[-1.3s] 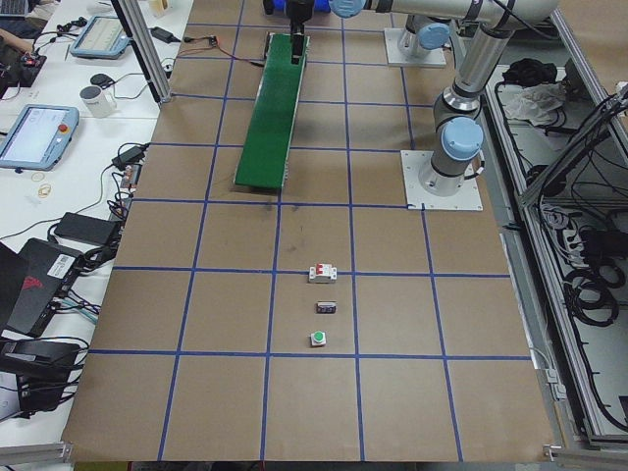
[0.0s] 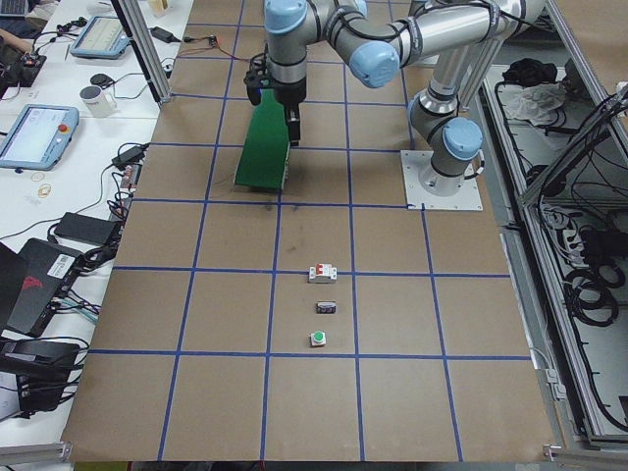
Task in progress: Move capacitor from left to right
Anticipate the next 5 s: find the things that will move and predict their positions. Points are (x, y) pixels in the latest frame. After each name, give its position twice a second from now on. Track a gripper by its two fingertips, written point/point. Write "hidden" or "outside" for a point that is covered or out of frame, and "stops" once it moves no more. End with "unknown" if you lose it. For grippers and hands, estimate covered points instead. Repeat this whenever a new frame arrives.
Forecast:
dark cylindrical capacitor: (326, 307) (326, 307) (326, 307) (326, 307) (326, 307) (326, 307) (326, 307) (328, 306) (331, 305) (334, 303) (327, 277)
robot's left gripper: (296, 151)/(292, 126) (305, 239)/(303, 209) (298, 308)/(299, 278) (305, 320)/(305, 290) (318, 321)/(317, 291) (320, 321)/(319, 291) (316, 319)/(316, 289) (317, 316)/(317, 294) (322, 316)/(322, 300) (330, 309)/(330, 299) (336, 297)/(335, 286)

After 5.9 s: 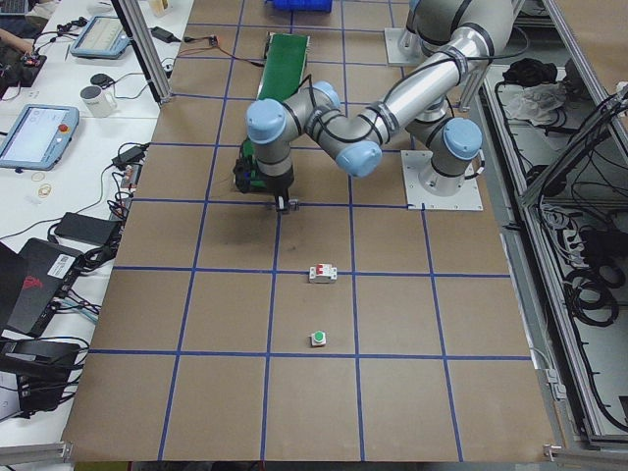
dark cylindrical capacitor: (289, 204) (273, 165) (263, 149) (258, 155) (255, 162) (257, 161) (258, 157) (259, 152) (261, 144) (263, 134) (266, 125)
robot's left gripper: (276, 185)/(275, 176) (267, 150)/(268, 142) (257, 158)/(259, 150) (254, 163)/(256, 155) (252, 167)/(254, 159) (254, 167)/(255, 159) (253, 168)/(255, 159) (254, 155)/(255, 137) (270, 127)/(270, 105) (294, 96)/(294, 76) (301, 82)/(301, 62)
robot's right gripper: outside outside outside outside outside (307, 0)/outside (306, 2)/outside (305, 5)/outside (301, 13)/outside (295, 30)/(297, 20) (291, 38)/(291, 31)

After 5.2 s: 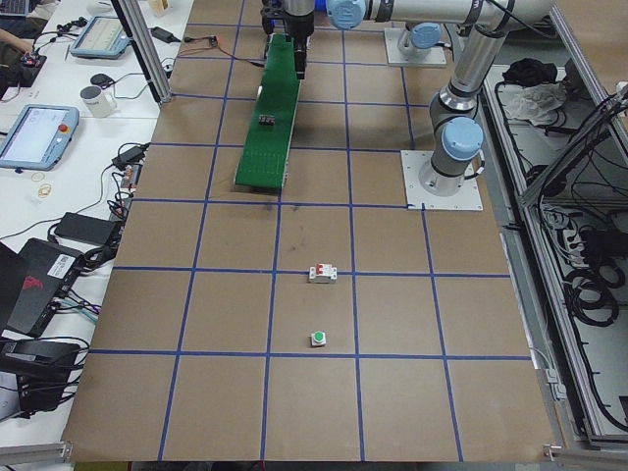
dark cylindrical capacitor: (267, 120) (269, 111) (271, 102) (273, 94) (274, 86) (276, 79) (277, 73) (279, 68) (280, 62) (282, 56) (283, 52)

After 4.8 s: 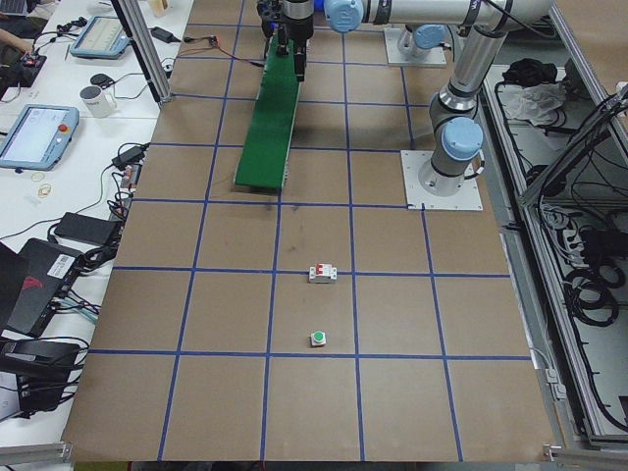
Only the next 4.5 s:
robot's right gripper: (283, 53)/(286, 45) (287, 51)/(287, 45) (282, 28)/(282, 24) outside outside outside outside outside outside outside

